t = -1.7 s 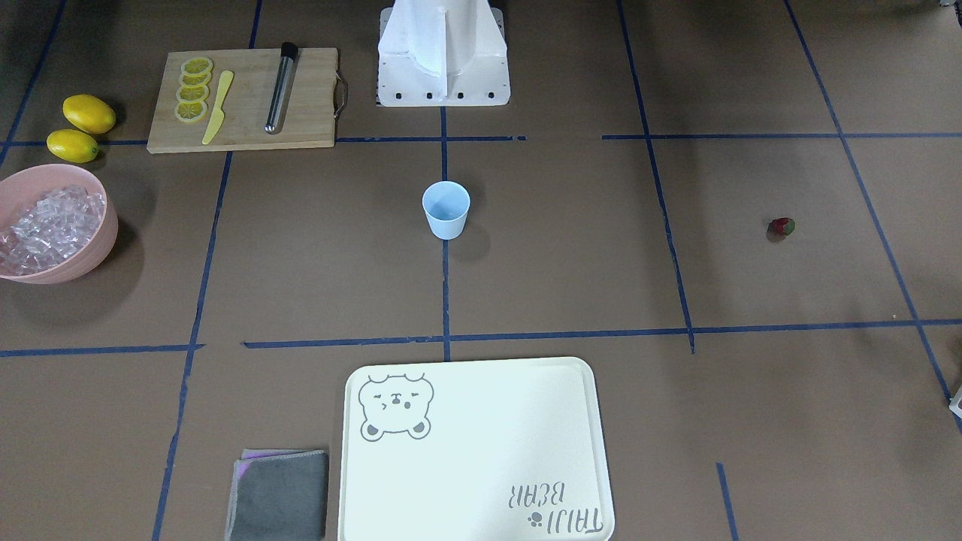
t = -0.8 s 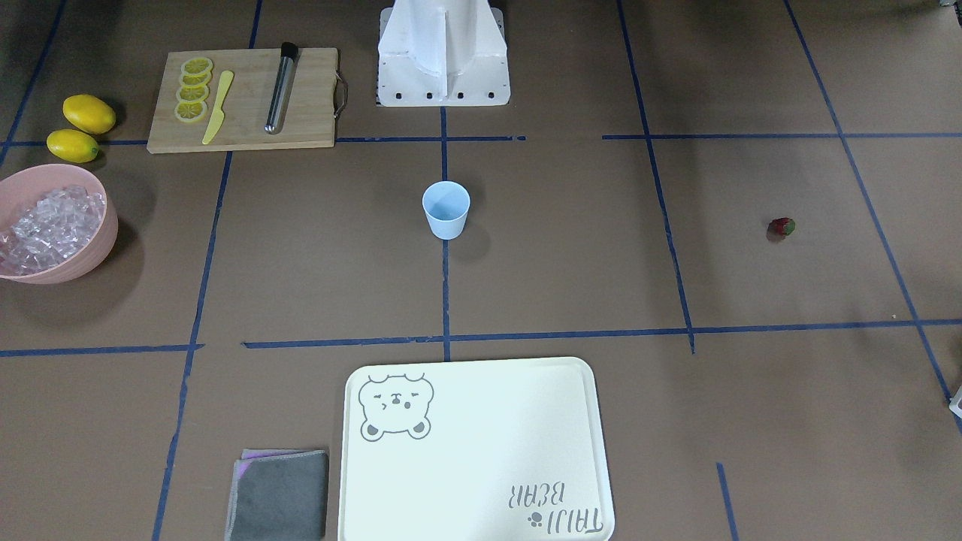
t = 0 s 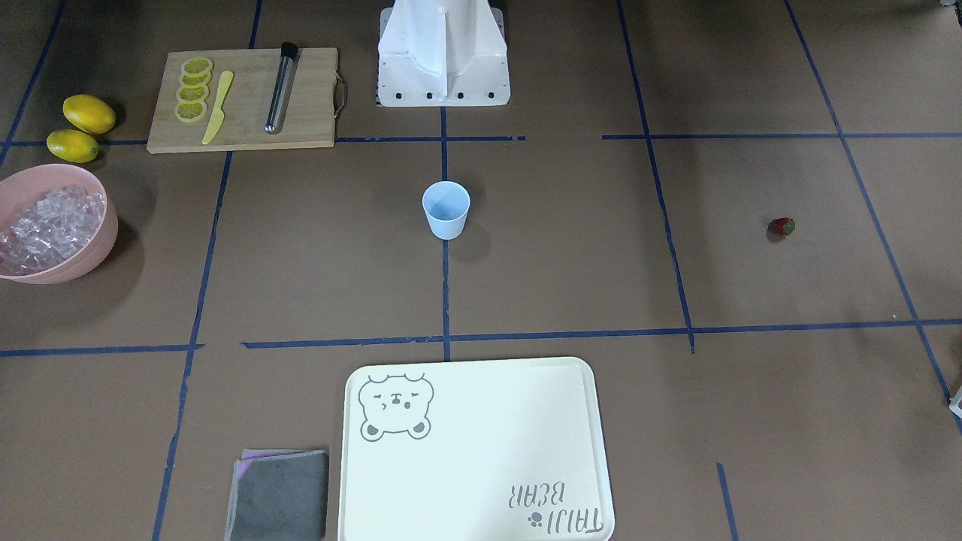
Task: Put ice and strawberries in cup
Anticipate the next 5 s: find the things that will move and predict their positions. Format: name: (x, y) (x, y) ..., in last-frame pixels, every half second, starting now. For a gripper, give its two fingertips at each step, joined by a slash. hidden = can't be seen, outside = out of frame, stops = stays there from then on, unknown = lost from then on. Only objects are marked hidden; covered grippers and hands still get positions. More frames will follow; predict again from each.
clear ice cube: (30, 227) (30, 227) (30, 227) (30, 227) (30, 227) (30, 227) (30, 227) (30, 226) (30, 225) (79, 216) (200, 198)
robot's right gripper: outside outside (46, 213)/outside (72, 216)/(10, 245) (85, 218)/(26, 246) (89, 219)/(35, 246) (85, 222)/(46, 242) (71, 224)/(54, 232) (46, 219)/(27, 225) (111, 233)/(92, 237) (230, 218)/(212, 221)

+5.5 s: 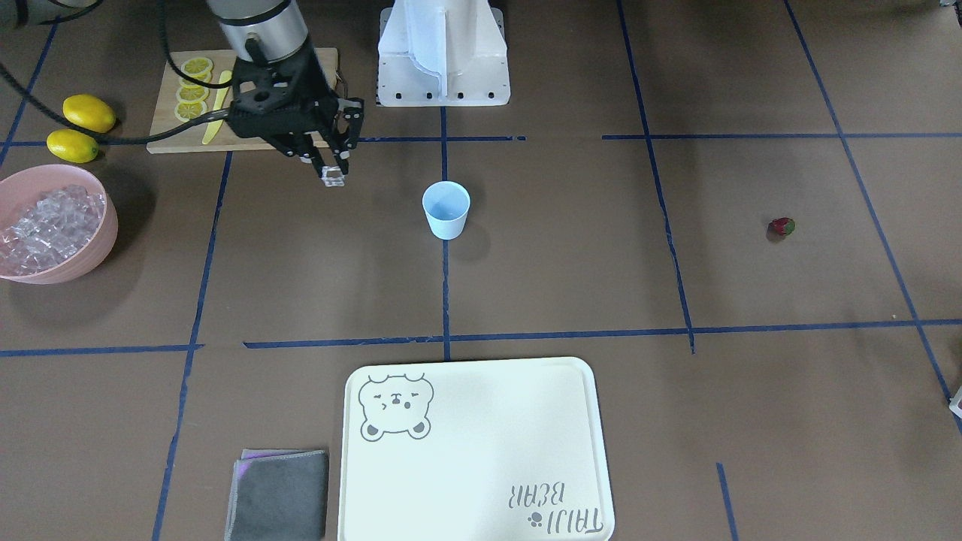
clear ice cube: (332, 177) (377, 174) (423, 171) (445, 176) (444, 188) (443, 200) (445, 211) stops
robot's right gripper: (349, 174)/(331, 176) (417, 158)/(399, 160) (457, 159)/(440, 160) (455, 176)/(439, 176) (456, 188)/(440, 189) (465, 186)/(434, 188) (447, 189)/(389, 194) (328, 201)/(264, 215) (179, 224)/(110, 235) (70, 213)/(5, 218) (46, 217)/outside

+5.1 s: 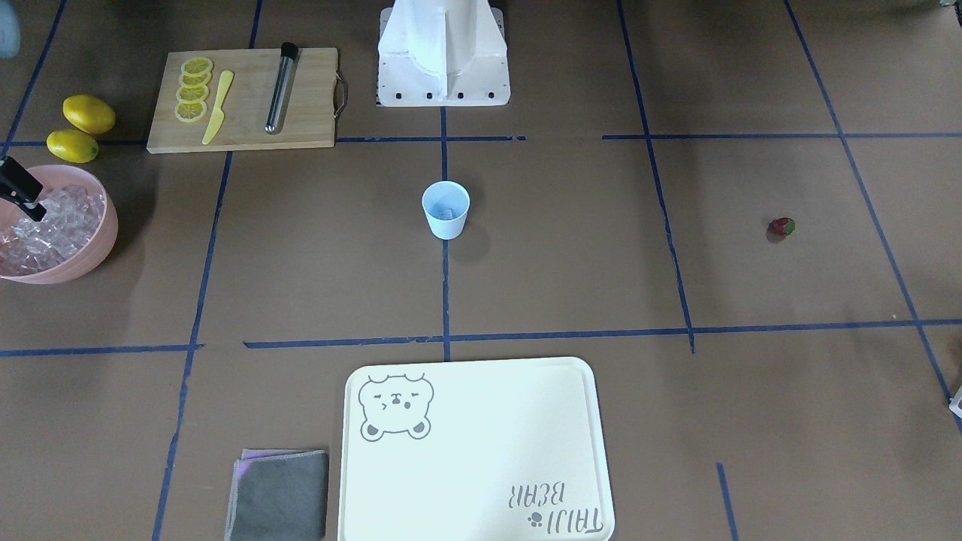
clear ice cube: (24, 233) (24, 233) (24, 233) (24, 233) (24, 233) (28, 229) (51, 233) (80, 242) (194, 224) (330, 200) (413, 190)
robot's right gripper: (43, 221)/outside (42, 232)/outside (49, 236)/(2, 231) (46, 229)/(3, 225) (44, 232)/(20, 230) (45, 230)/(31, 229) (58, 228)/(44, 229) (139, 252)/(124, 254) (270, 237)/(255, 242) (375, 202)/(360, 207) (448, 194)/(435, 197)

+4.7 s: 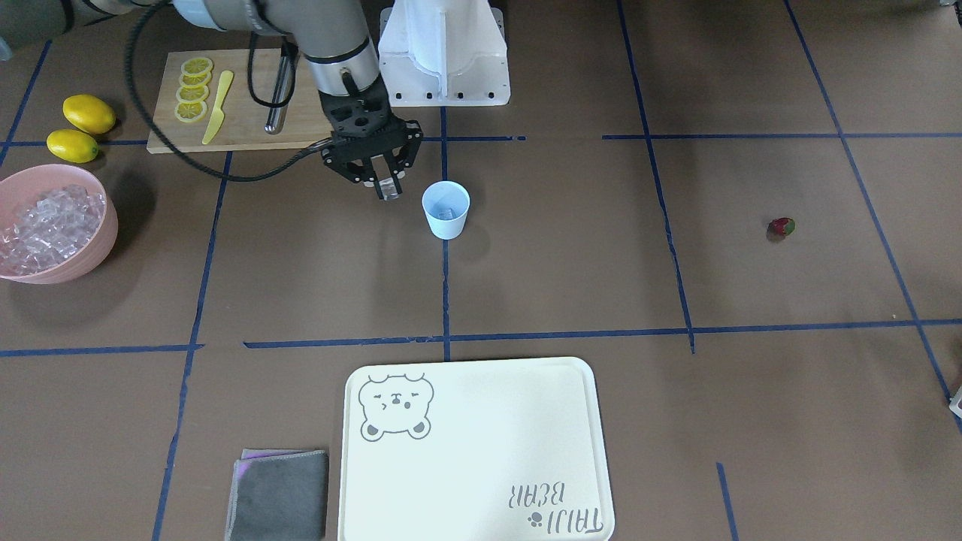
clear ice cube: (388, 189) (431, 190) (448, 195) (447, 202) (447, 209) stops
robot's right gripper: (409, 193)/(396, 197) (457, 194)/(444, 197) (469, 188)/(439, 194) (449, 189)/(392, 199) (315, 192)/(252, 209) (163, 191)/(96, 212) (68, 186)/(4, 212) (49, 194)/outside (64, 195)/(12, 217) (70, 197)/(21, 218) (71, 199)/(33, 215)

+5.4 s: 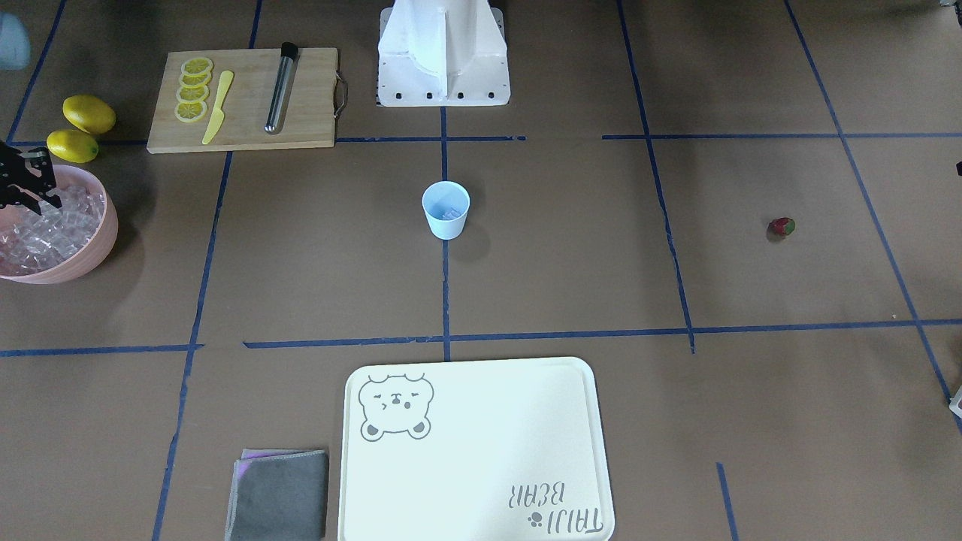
clear ice cube: (48, 210) (80, 219) (112, 227) (224, 214) (395, 185) (417, 195) (440, 206) (446, 210) stops
robot's right gripper: (63, 205)/(48, 211) (61, 204)/(47, 208) (96, 226)/(83, 228) (261, 219)/(247, 220) (413, 183)/(399, 184) (455, 183)/(442, 184) (463, 183)/(434, 185) (460, 192)/(402, 198) (359, 241)/(294, 253) (147, 265)/(73, 289) outside

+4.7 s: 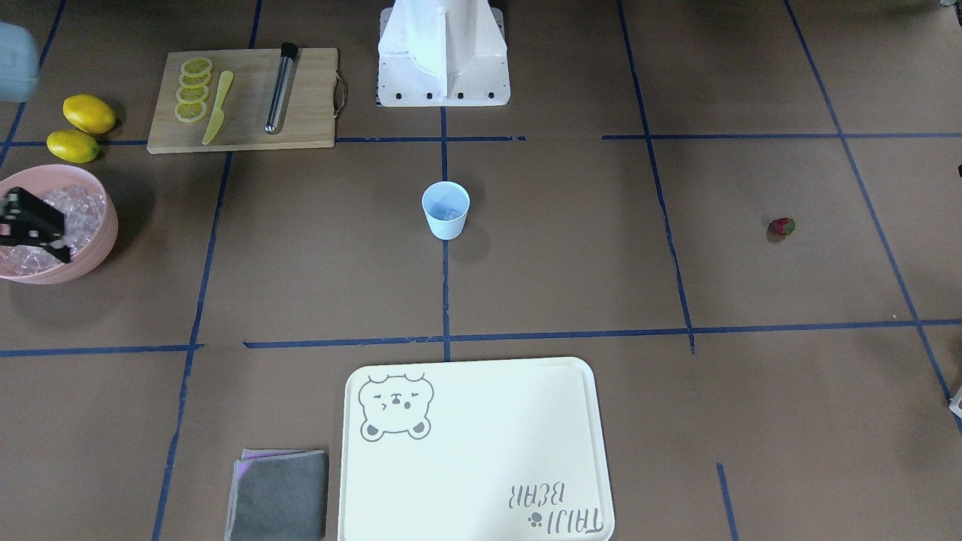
robot's left gripper: outside outside outside outside outside/(950, 186) (940, 210)/(884, 201) (855, 219)/(804, 214) (823, 219)/(776, 217) (806, 219)/(762, 216) (804, 221)/(764, 219) (791, 223)/(770, 221)
robot's right gripper: (46, 262)/outside outside outside stops

